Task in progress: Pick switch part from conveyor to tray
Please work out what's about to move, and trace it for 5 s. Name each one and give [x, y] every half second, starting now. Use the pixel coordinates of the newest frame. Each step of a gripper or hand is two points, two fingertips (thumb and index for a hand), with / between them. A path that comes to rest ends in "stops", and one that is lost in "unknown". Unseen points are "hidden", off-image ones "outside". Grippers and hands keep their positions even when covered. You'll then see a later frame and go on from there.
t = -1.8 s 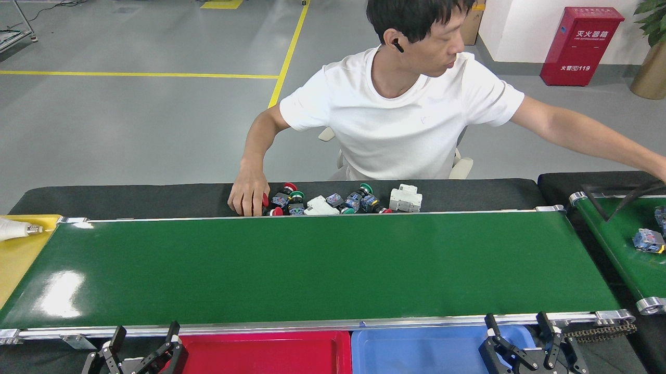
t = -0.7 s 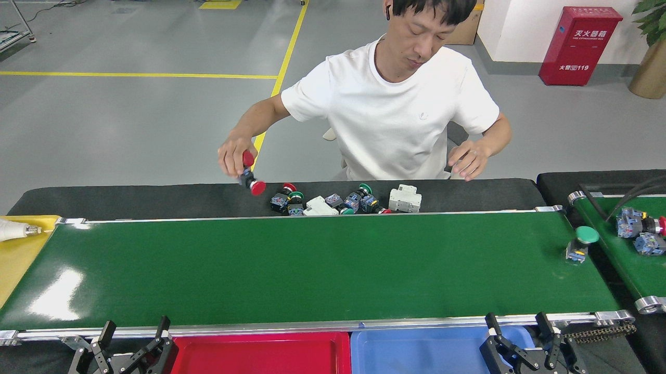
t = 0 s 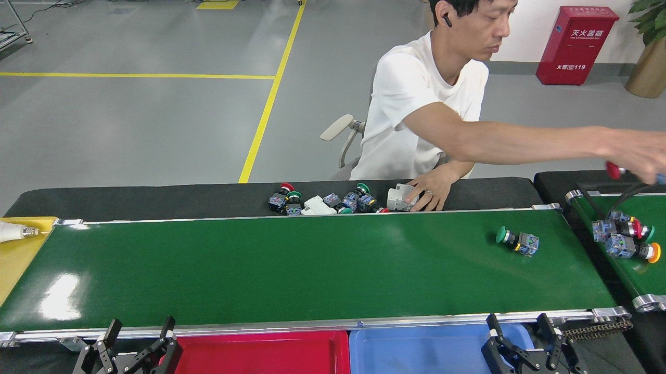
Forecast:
green push-button switch: [517, 241] [498, 242] [480, 244] [461, 245] [438, 243] [426, 238] [413, 235] [363, 284] [316, 343] [301, 364] [296, 366]
yellow push-button switch: [633, 248] [583, 248] [538, 254] [508, 257] [480, 246] [460, 236] [434, 232] [408, 231] [385, 233] [364, 234] [336, 234]
red push-button switch: [617, 230] [559, 237] [524, 240] [505, 240] [487, 233] [473, 231] [451, 230] [426, 230] [404, 231] [383, 232] [355, 232]
green push-button switch: [631, 225] [623, 234] [583, 253] [542, 265] [518, 267] [501, 267] [478, 268] [452, 267] [427, 267] [404, 267] [374, 267]
red push-button switch: hidden hidden hidden [664, 244] [662, 247] [658, 248] [632, 266] [600, 294] [571, 311] [546, 312] [514, 309]
red push-button switch: [633, 172] [646, 198] [649, 214] [645, 221] [641, 227] [640, 237] [618, 248] [592, 253] [567, 255] [545, 256] [515, 253]
red push-button switch: hidden hidden hidden hidden hidden hidden [645, 246] [623, 247] [591, 255] [566, 260] [536, 257]
red push-button switch: [281, 196] [282, 196] [284, 195] [286, 195] [289, 194] [293, 194] [293, 195] [291, 195] [288, 195] [333, 163] [583, 181]
green push-button switch: [293, 205] [296, 204] [297, 204] [300, 203] [303, 203] [306, 203] [306, 203] [302, 203] [300, 202] [340, 159] [595, 166]
green push-button switch: [356, 196] [357, 196] [359, 196] [361, 196] [364, 196] [367, 195] [364, 195] [360, 196] [380, 196] [407, 194] [428, 188]
green push-button switch: [337, 205] [339, 205] [340, 205] [343, 204] [344, 204] [348, 203] [347, 203] [344, 201] [363, 196] [394, 193] [415, 181]
red push-button switch: [374, 207] [375, 207] [377, 207] [379, 206] [382, 206] [385, 206] [385, 206] [383, 206] [395, 206] [422, 205] [440, 201]
white circuit breaker: [403, 198] [404, 198] [407, 198] [432, 180] [601, 161] hidden hidden [660, 242] [652, 244] [636, 246] [570, 248]
hand on the left: [635, 171]/[664, 171] [643, 182]/[665, 185] [509, 191]/[513, 199] [391, 188]/[385, 204] [374, 185]/[371, 202] [381, 180]/[371, 201] [334, 185]/[317, 196] [311, 193]/[296, 203] [308, 195]/[294, 203] [342, 158]/[327, 175] [579, 187]/[605, 188]
hand on the right: [408, 184]/[405, 202] [410, 184]/[408, 202] [410, 184]/[407, 201] [427, 166]/[430, 182] [577, 158]/[620, 171] outside [366, 172]/[363, 190] [358, 182]/[350, 199] [370, 187]/[363, 201] [401, 187]/[396, 199] [424, 177]/[418, 189]
robot's left gripper: [122, 323]/[171, 320] [121, 322]/[171, 320] [112, 322]/[163, 318] [112, 317]/[162, 314] [116, 310]/[166, 306] [117, 309]/[167, 305] [120, 309]/[170, 308] [112, 317]/[161, 313] [118, 328]/[167, 327] [120, 328]/[169, 327] [111, 334]/[161, 331]
robot's right gripper: [541, 316]/[494, 317] [541, 317]/[495, 317] [546, 293]/[500, 288] [503, 268]/[460, 266] [474, 249]/[434, 247] [445, 235]/[422, 235] [417, 235]/[414, 235] [379, 253]/[376, 254] [327, 324]/[297, 361] [437, 244]/[398, 254] [555, 311]/[508, 308]

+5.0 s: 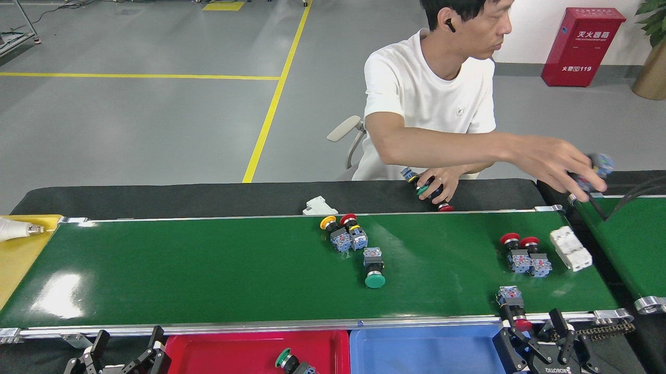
yellow push-button switch: [336, 234] [315, 234] [291, 234] [264, 236] [253, 233] [243, 230] [226, 235] [173, 267] [202, 356] [208, 363] [208, 363]
red push-button switch: [355, 232] [334, 232] [309, 232] [284, 234] [272, 232] [259, 231] [241, 236] [190, 269] [215, 365] [178, 365] hidden
green push-button switch: [374, 267] [352, 268] [325, 267] [298, 269] [294, 270] [288, 270] [265, 272] [240, 273] [223, 273] [200, 273] [176, 274]
red push-button switch: [514, 309] [489, 310] [460, 304] [433, 301] [377, 336] [325, 368] hidden hidden hidden hidden hidden
red push-button switch: [515, 253] [493, 254] [467, 252] [440, 252] [416, 252] [392, 253] [370, 255] [349, 256] [332, 257] [310, 258] [287, 259]
red push-button switch: [536, 257] [514, 258] [486, 257] [459, 256] [434, 256] [409, 257] [388, 258] [366, 260] [349, 261] [326, 262] [303, 263]
red push-button switch: [583, 181] [627, 238] [581, 257] [545, 264] [520, 264] [496, 264] [474, 264] [453, 268] [436, 270] [415, 270] [380, 304]
green push-button switch: [595, 166] [637, 227] [617, 229] [584, 230] [563, 243] [542, 256] [521, 257] [501, 260] [485, 263] [464, 266] [441, 266]
green push-button switch: [428, 188] [456, 175] [577, 117] [655, 241] [632, 228] [609, 216] [595, 221] [536, 233] [522, 236] [503, 239] [481, 240]
green push-button switch: [415, 181] [457, 179] [586, 128] [664, 225] [640, 233] [616, 241] [582, 244] [569, 230] [555, 235] [528, 233] [506, 234]
red push-button switch: [440, 201] [456, 197] [603, 148] hidden hidden [642, 223] [632, 227] [618, 234] [598, 242] [559, 245] [536, 245]
white circuit breaker: [570, 248] [536, 252] [508, 251] [481, 250] [457, 251] [432, 251] [410, 253] [389, 255] [372, 257] [350, 258] [326, 259]
white circuit breaker: [319, 208] [321, 208] [318, 208] [314, 209] [358, 200] [400, 191] [441, 189] [651, 194] [657, 230] [645, 235] [627, 235]
hand on the left: [579, 187]/[605, 188] [627, 222]/[661, 235] [435, 131]/[459, 142] [319, 154]/[315, 163] [350, 165]/[346, 177] [377, 175]/[375, 190] [375, 182]/[375, 194] [376, 184]/[376, 196] [380, 184]/[380, 196] [384, 185]/[385, 196] [385, 185]/[386, 196]
hand on the right: [424, 177]/[418, 189] [452, 177]/[456, 187] [581, 117]/[595, 124] [647, 230]/[662, 226] [512, 201]/[527, 208] [390, 174]/[404, 191] [438, 174]/[444, 192] [633, 188]/[662, 179] [639, 179]/[645, 176] [437, 82]/[445, 66] [436, 87]/[444, 72]
robot's left gripper: [111, 334]/[161, 331] [162, 308]/[208, 315] [226, 250]/[264, 262] [244, 245]/[280, 257] [243, 229]/[279, 239] [247, 228]/[270, 234] [239, 231]/[241, 231] [186, 266]/[188, 267] [202, 353]/outside [143, 333]/[187, 347] [77, 349]/[126, 347]
robot's right gripper: [555, 311]/[508, 308] [529, 303]/[484, 303] [462, 293]/[451, 294] [430, 289]/[426, 291] [314, 364]/outside [355, 310]/[324, 339] [488, 297]/[444, 295] [510, 307]/[463, 305] [458, 284]/[417, 287] [418, 262]/[411, 263] [381, 281]/[375, 284]

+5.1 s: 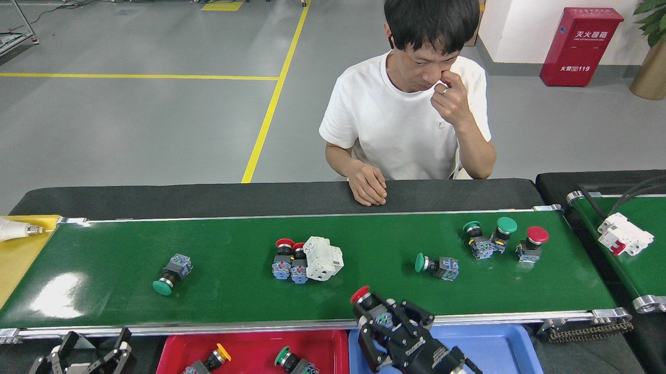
green push-button switch: [173, 274] [146, 276] [130, 276] [146, 307] [215, 355] [240, 358] [241, 357] [238, 358] stops
red push-button switch: [283, 259] [257, 260] [231, 262] [209, 261] [192, 261] [173, 259] [155, 257] [124, 258] [95, 259] [72, 261] [48, 262]
red push-button switch: [300, 263] [274, 264] [247, 265] [225, 265] [207, 265] [189, 263] [171, 261] [142, 260] [115, 260] [93, 261] [69, 262]
green push-button switch: [437, 266] [411, 266] [384, 266] [362, 267] [342, 268] [323, 269] [303, 268] [273, 270] [244, 271] [220, 273] [196, 275]
green push-button switch: [478, 240] [453, 239] [428, 239] [408, 240] [390, 241] [368, 238] [350, 236] [322, 236] [295, 236] [273, 237] [251, 239]
green push-button switch: [503, 234] [477, 234] [451, 233] [430, 234] [413, 236] [395, 237] [374, 249] [328, 305] [298, 353] [307, 366] hidden
red push-button switch: [532, 245] [506, 244] [480, 243] [459, 244] [441, 246] [417, 247] [394, 249] [352, 298] [322, 337] [321, 342] [316, 343]
white circuit breaker: [323, 259] [297, 259] [270, 260] [248, 260] [229, 261] [210, 260] [191, 258] [163, 257] [141, 256] [137, 272] [138, 313]
white circuit breaker: [624, 235] [598, 240] [573, 244] [555, 249] [539, 254] [522, 257] [503, 258] [473, 256] [445, 255] [422, 256] [399, 257]
robot's left gripper: [79, 335]/[128, 332] [112, 284]/[156, 284] [130, 268]/[140, 268] [140, 282]/[144, 283] [199, 345]/[234, 369] [110, 337]/[155, 341] [106, 311]/[152, 312] [128, 280]/[172, 280] [125, 261]/[148, 262] [137, 263]/[139, 263] [117, 335]/[120, 335]
robot's right gripper: [369, 300]/[363, 304] [320, 338]/[287, 373] [449, 247]/[408, 251] [482, 291]/[438, 292] [461, 267]/[419, 268] [428, 238]/[389, 239] [389, 238]/[383, 239] [367, 259]/[361, 261] [310, 323]/[280, 361] [396, 256]/[360, 274] [518, 314]/[472, 317]

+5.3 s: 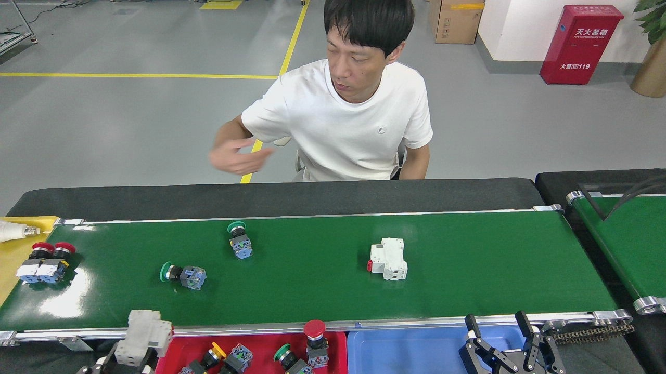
yellow push-button switch: [203, 362] [203, 362] [203, 362] [201, 364] [201, 365] [201, 365] [200, 365] [198, 366] [196, 367] stops
red push-button switch: [34, 263] [17, 262] [3, 272] [10, 257] [151, 211] [274, 193] [293, 199] [293, 198] [291, 198] [288, 198] [283, 198]
red push-button switch: [56, 263] [34, 262] [15, 271] [21, 257] [159, 213] [276, 200] [291, 208] [290, 208] [287, 208] [285, 209] [280, 209]
green push-button switch: [183, 275] [158, 275] [136, 276] [107, 280] [82, 282] [57, 284] [32, 287] [8, 291] hidden hidden hidden
green push-button switch: [239, 240] [216, 240] [195, 241] [169, 244] [146, 246] [123, 247] [98, 249] [73, 251] hidden hidden hidden
red push-button switch: [316, 344] [316, 344] [316, 344] [314, 345] [313, 345] [313, 345] [312, 345] [310, 345] [308, 345] [306, 346] [303, 347]
white circuit breaker: [144, 338] [294, 336] [344, 360] hidden hidden hidden hidden hidden hidden hidden hidden
white circuit breaker: [387, 259] [362, 259] [340, 260] [313, 261] [290, 262] [265, 263] [240, 265] [215, 267] [187, 268] [159, 270] [144, 292]
hand on the left: [253, 140]/[272, 152] [35, 256]/[14, 271] [11, 260]/[0, 270] [22, 253]/[4, 271] [167, 209]/[153, 227] [288, 183]/[283, 197] [245, 194]/[235, 204] [149, 211]/[122, 216] outside outside outside
robot's left gripper: [144, 346]/[148, 347] [277, 336]/[280, 341] [334, 367]/[337, 373] [322, 373]/outside [179, 324]/[218, 347] [83, 345]/[134, 345] [101, 327]/[149, 328] [148, 301]/[193, 310] [162, 281]/[204, 287] [149, 265]/[174, 268] [143, 287]/[148, 288]
robot's right gripper: [519, 313]/[472, 316] [412, 273]/[370, 283] [447, 274]/[404, 280] [556, 288]/[513, 292] [545, 291]/[501, 293] [530, 294]/[482, 294] [516, 299]/[469, 301] [515, 301]/[469, 303] [515, 301]/[468, 303] [513, 300]/[466, 303] [502, 298]/[457, 301]

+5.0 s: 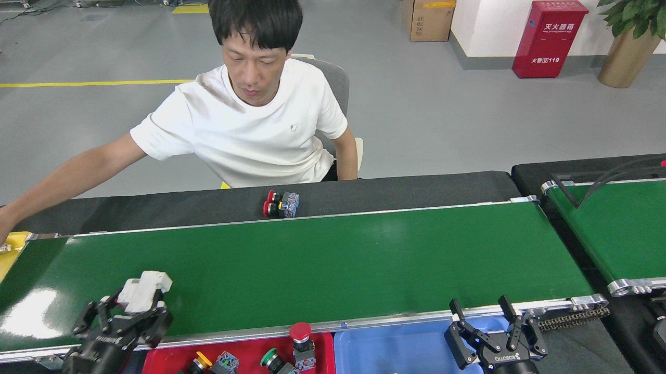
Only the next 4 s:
red push-button switch: [283, 198] [289, 198] [308, 195] [346, 186] [367, 185] [377, 188] stops
red push-button switch: [280, 209] [285, 209] [309, 209] [348, 206] [373, 205] [382, 205] stops
green push-button switch: hidden [250, 204] [282, 210] [330, 206] [352, 203] stops
green push-button switch: hidden [247, 189] [284, 199] [335, 196] [359, 195] [370, 197] stops
white circuit breaker: [144, 292] [148, 349] [301, 348] [367, 353] [361, 355] [375, 357] [375, 358] [377, 362] [370, 312]
hand on the left: outside [257, 187]/[253, 198] [300, 188]/[295, 202] [351, 191]/[350, 203] [365, 183]/[368, 195] [353, 163]/[359, 175] [344, 154]/[350, 166] [339, 156]/[343, 166] [310, 206]/[303, 218]
hand on the right: outside outside outside outside [351, 143]/[343, 153] [372, 194]/[370, 211] [341, 362]/[366, 373] [351, 371]/[372, 373] [352, 297]/[363, 310]
robot's left gripper: [143, 287]/[148, 288] [148, 339]/[154, 341] [313, 340]/[318, 348] [376, 342]/[388, 367] [320, 310]/[350, 352] [147, 306]/[192, 319] [89, 339]/[138, 339] [116, 353]/[164, 349] [114, 344]/[165, 337]
robot's right gripper: [502, 298]/[457, 301] [525, 311]/[478, 316] [548, 304]/[499, 309] [542, 300]/[495, 305] stops

